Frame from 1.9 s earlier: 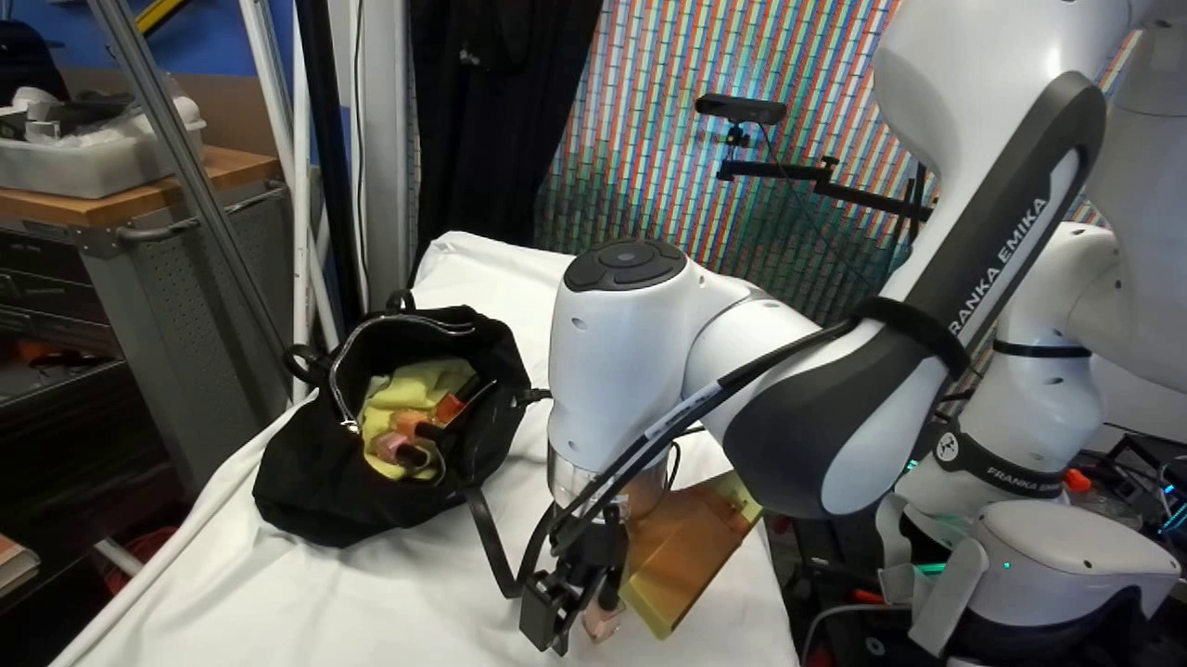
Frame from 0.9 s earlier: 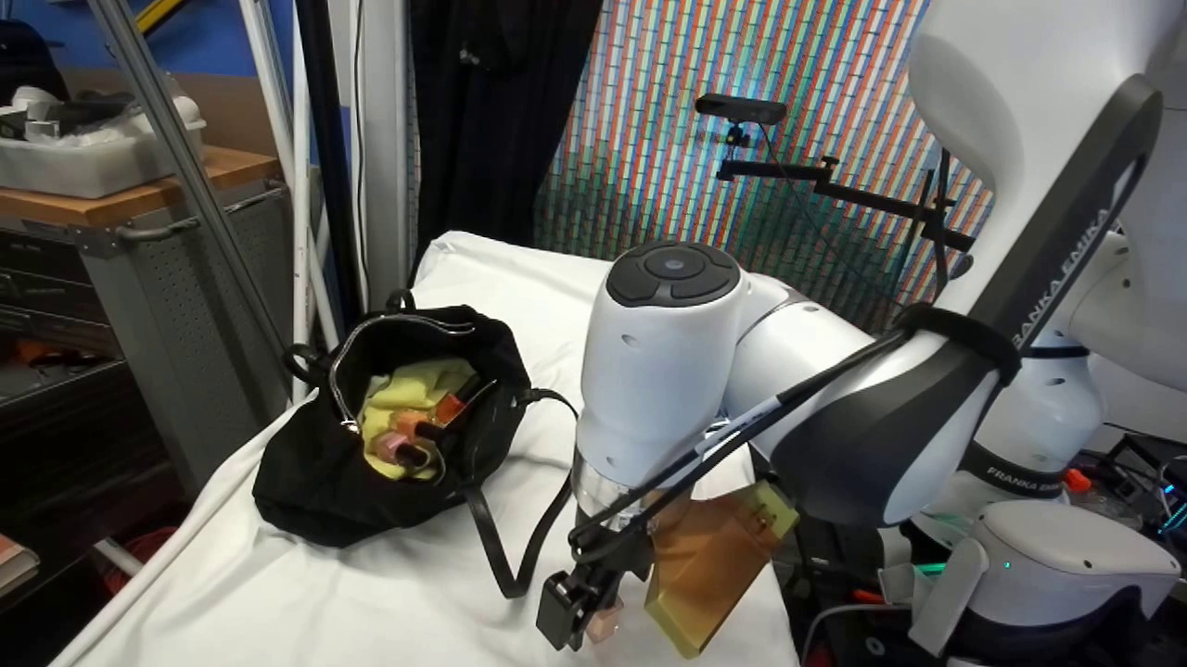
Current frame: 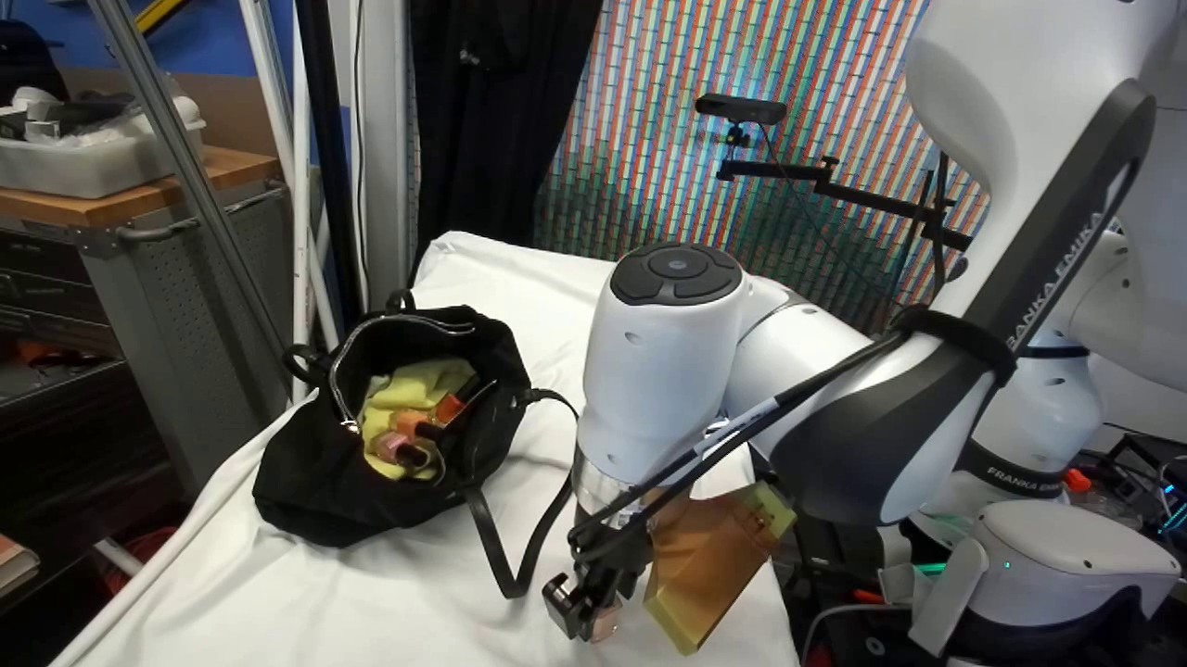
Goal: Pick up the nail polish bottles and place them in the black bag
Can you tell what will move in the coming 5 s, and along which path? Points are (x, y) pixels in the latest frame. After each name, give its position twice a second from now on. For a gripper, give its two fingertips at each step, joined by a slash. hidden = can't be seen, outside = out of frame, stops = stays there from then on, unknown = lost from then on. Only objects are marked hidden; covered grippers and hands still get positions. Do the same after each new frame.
pale pink nail polish bottle: (603, 606) (606, 604) (601, 547) (578, 461) (526, 373) (468, 357) (430, 372) (421, 403) (427, 415) stops
gripper: (621, 587)/(579, 630) (614, 597)/(588, 624) (613, 573)/(586, 598) (581, 453)/(551, 468) (530, 376)/(498, 384) (477, 365)/(446, 374) (435, 357)/(405, 366) (430, 346)/(371, 365) (447, 360)/(377, 391) (537, 397)/(475, 442) (650, 458)/(609, 522)

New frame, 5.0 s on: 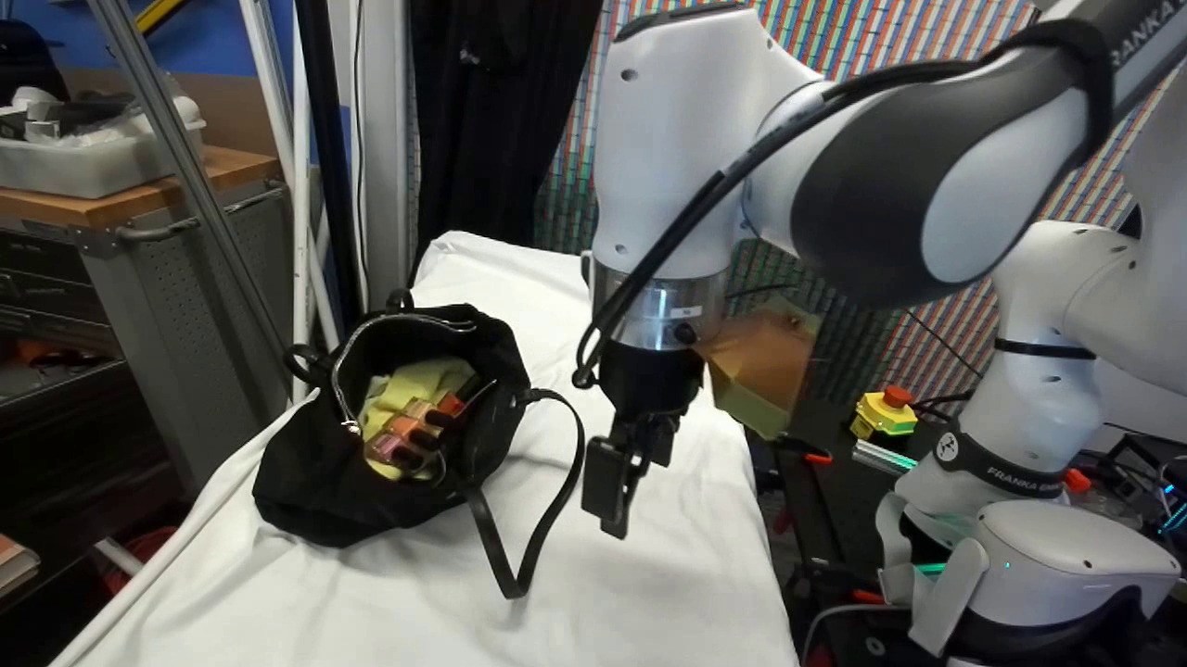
gripper: (650, 458)/(609, 522) (730, 553)/(719, 654) (760, 624)/outside outside outside outside outside outside outside outside outside

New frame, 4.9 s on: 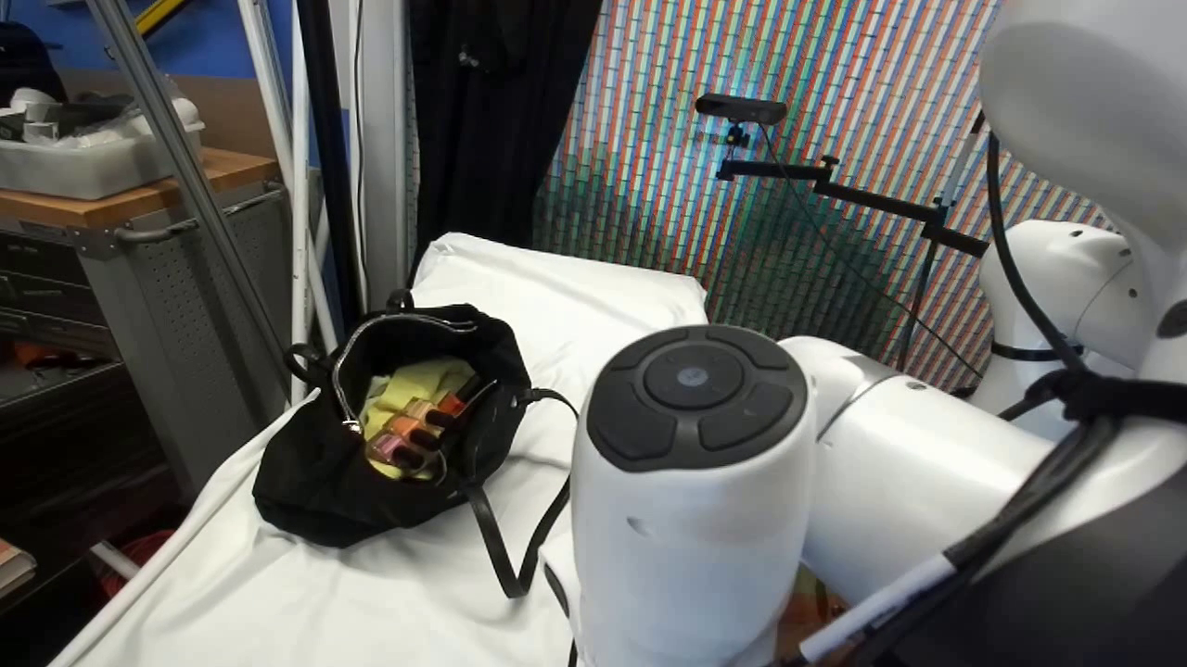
nail polish bottle with black cap: hidden hidden hidden (423, 431) (378, 405) (364, 411) hidden hidden hidden hidden hidden
gripper: outside (591, 642)/outside (500, 489)/(477, 521) (450, 403)/(423, 425) (414, 378)/(386, 396) (410, 361)/(354, 395) (428, 373)/(358, 414) (485, 443)/(409, 502) (544, 515)/(471, 600) (556, 570)/outside (526, 605)/outside

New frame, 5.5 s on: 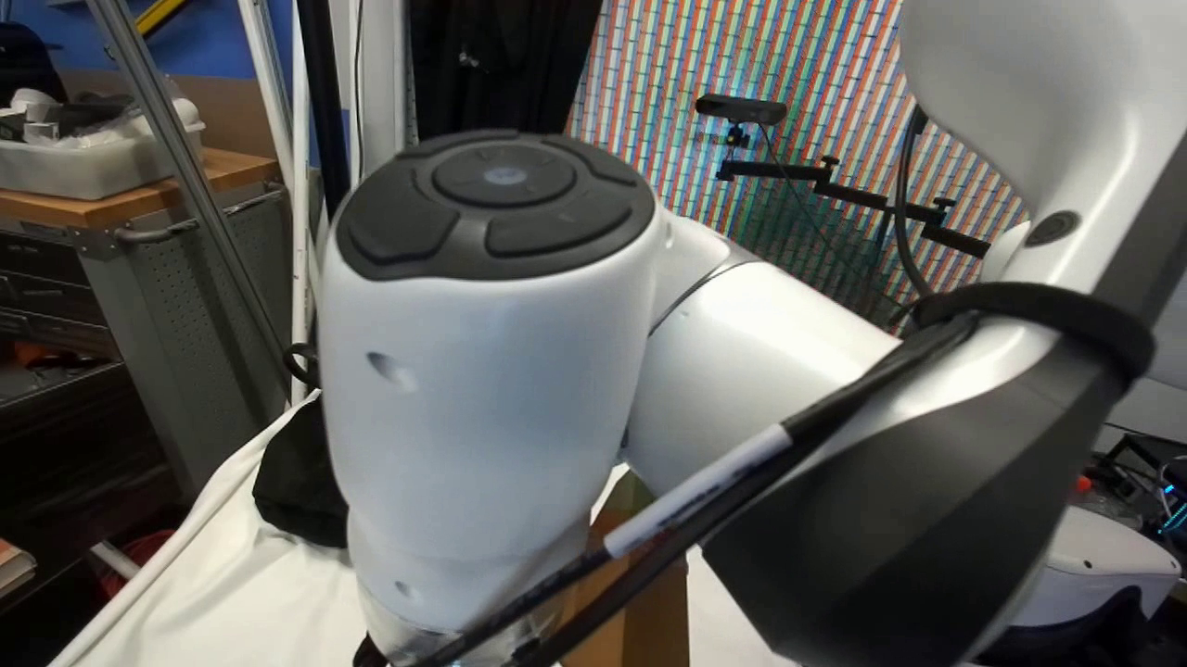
gripper: (479, 630)/outside (436, 639)/outside (411, 638)/outside (384, 653)/outside (376, 648)/outside (360, 647)/outside (357, 653)/outside (355, 657)/outside outside outside outside

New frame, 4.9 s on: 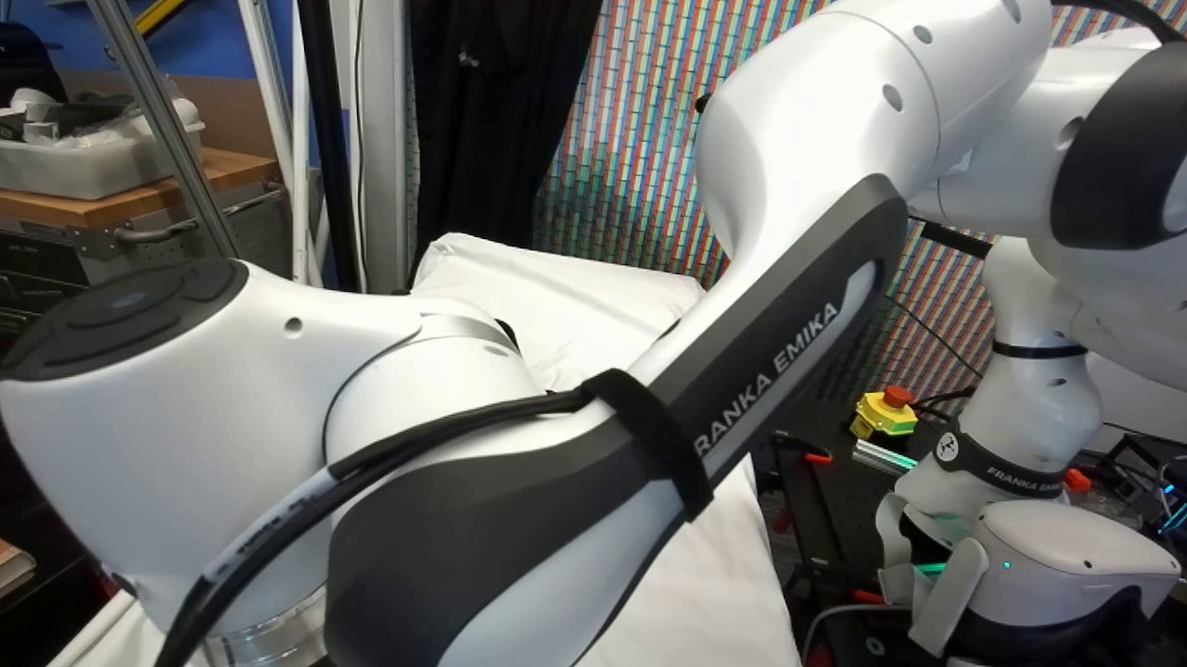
dusty rose nail polish bottle: hidden hidden (325, 530) (361, 430) (388, 357) (406, 341) (410, 362) (411, 376) stops
gripper: outside (343, 647)/outside (332, 523)/(322, 566) (371, 405)/(356, 436) (408, 344)/(391, 367) (425, 332)/(407, 351) (438, 334)/(412, 361) (443, 333)/(399, 378) (473, 349)/(430, 400) (553, 388)/(515, 451) (633, 482)/(614, 575)

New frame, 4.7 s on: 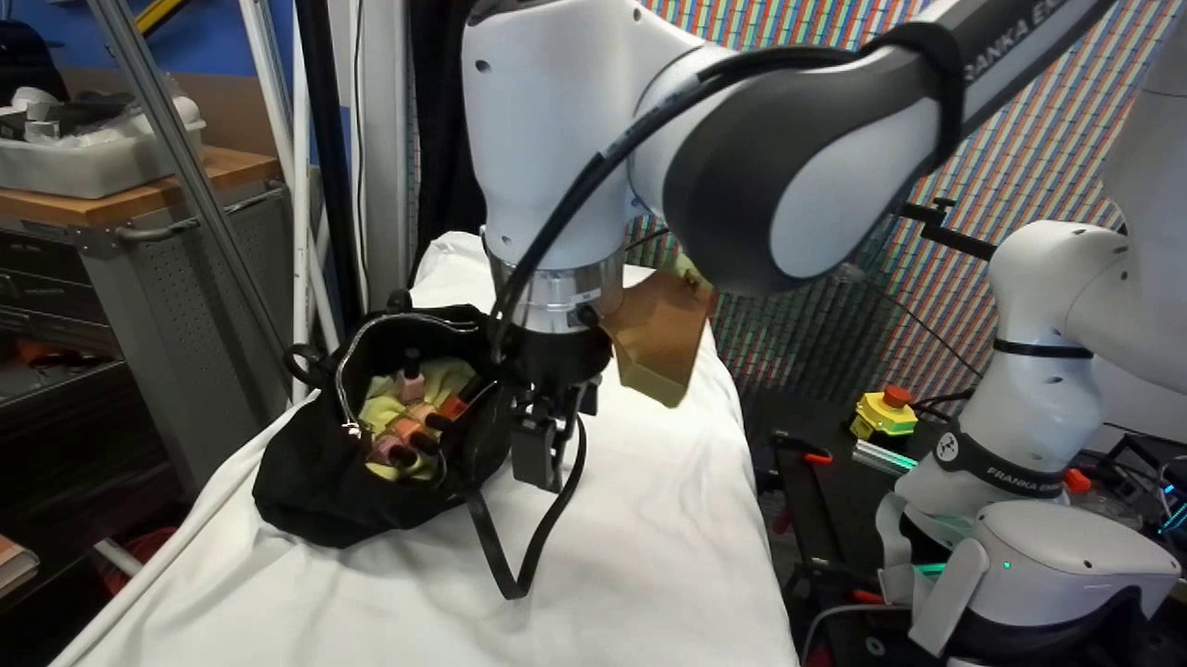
gripper: (583, 411)/(549, 482) (653, 522)/(643, 629) (674, 612)/outside (650, 657)/outside outside outside outside outside outside outside outside

